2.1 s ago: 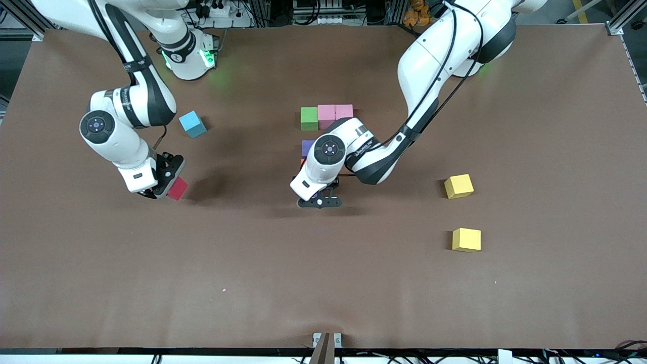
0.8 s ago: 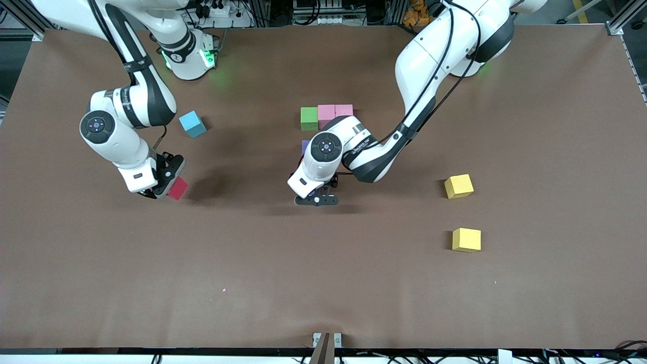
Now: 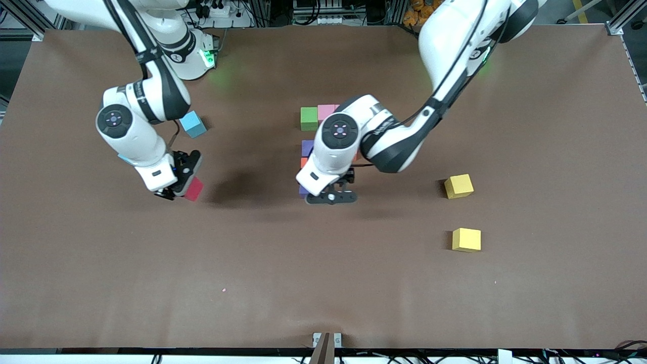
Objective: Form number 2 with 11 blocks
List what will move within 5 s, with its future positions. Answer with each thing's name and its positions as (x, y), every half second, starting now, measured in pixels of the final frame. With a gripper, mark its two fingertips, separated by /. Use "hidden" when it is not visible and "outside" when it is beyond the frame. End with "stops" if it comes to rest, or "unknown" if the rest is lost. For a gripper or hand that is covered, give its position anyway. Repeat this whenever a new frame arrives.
red block: (191, 188) (258, 181) (324, 182) (339, 184) (336, 187) stops
robot's left gripper: (310, 185)/(339, 184) (367, 201)/(398, 194) (430, 223)/(461, 218) (454, 235)/(486, 234) (461, 244)/(492, 244) (462, 246)/(492, 247) (460, 246)/(488, 245) (457, 242)/(485, 241) (458, 240)/(481, 240) (460, 241)/(478, 241) (464, 240)/(482, 240)
robot's right gripper: (181, 195)/(189, 179) (248, 189)/(255, 171) (316, 190)/(320, 174) (338, 189)/(339, 173) (332, 194)/(332, 179) stops

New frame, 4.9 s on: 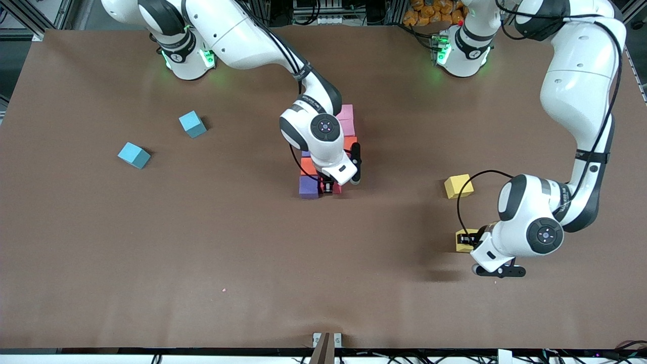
yellow block: (469, 241) (469, 237) (462, 236) (462, 235) (460, 235) (456, 233) (453, 233) (439, 230) (414, 223) (382, 211) (367, 204)
robot's left gripper: (463, 241)/(481, 241) (462, 237)/(480, 237) (455, 236)/(474, 237) (457, 235)/(475, 236) (455, 235)/(473, 235) (447, 233)/(465, 233) (447, 233)/(465, 233) (433, 231)/(451, 229) (409, 226)/(425, 218) (378, 217)/(387, 203) (354, 211)/(358, 195)
robot's right gripper: (329, 191)/(329, 176) (329, 191)/(329, 176) (327, 192)/(328, 177) (327, 192)/(327, 177) (325, 193)/(326, 178) (325, 197)/(326, 173) (325, 195)/(327, 170) (300, 188)/(306, 161) (203, 189)/(219, 161) (146, 177)/(165, 152) (92, 166)/(119, 143)

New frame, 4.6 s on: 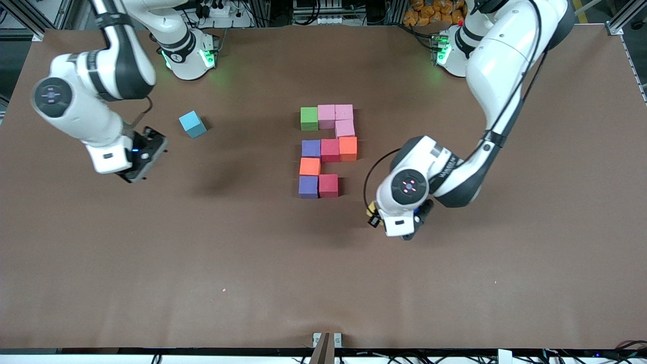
yellow block: (379, 210) (366, 203) (355, 196) (353, 193) (350, 189) (348, 188) stops
robot's left gripper: (375, 216)/(384, 202) (352, 210)/(356, 195) (355, 203)/(356, 188) (354, 200)/(353, 185) (350, 197)/(349, 182) (348, 195)/(347, 180) (346, 194)/(345, 179) (346, 193)/(346, 178) (347, 193)/(347, 172) stops
robot's right gripper: (141, 176)/(160, 152) (88, 164)/(116, 142) (54, 141)/(95, 131) (28, 125)/(71, 124) (21, 119)/(64, 121) (22, 121)/(64, 123) (23, 121)/(65, 123) (22, 121)/(63, 122) (14, 120)/(57, 122) stops

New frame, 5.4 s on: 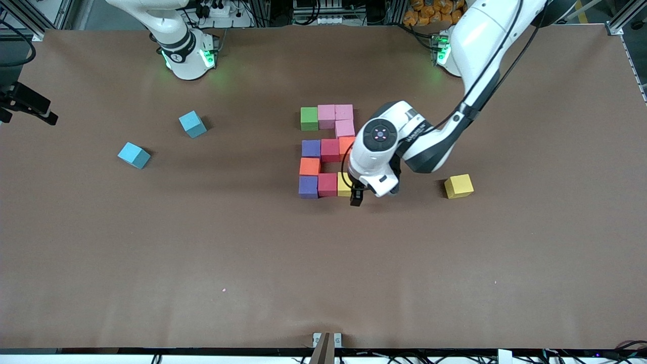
robot's left gripper: (354, 200)/(356, 173) (386, 210)/(396, 183) (435, 205)/(457, 181) (509, 185)/(546, 170) (525, 168)/(566, 157) (540, 158)/(582, 150) (551, 150)/(593, 143) (553, 148)/(595, 141) (548, 147)/(590, 141) (543, 137)/(585, 132) (549, 127)/(591, 121)
robot's right gripper: (13, 120)/(56, 122) (13, 120)/(55, 122) (12, 120)/(54, 122) (9, 120)/(52, 123) stops

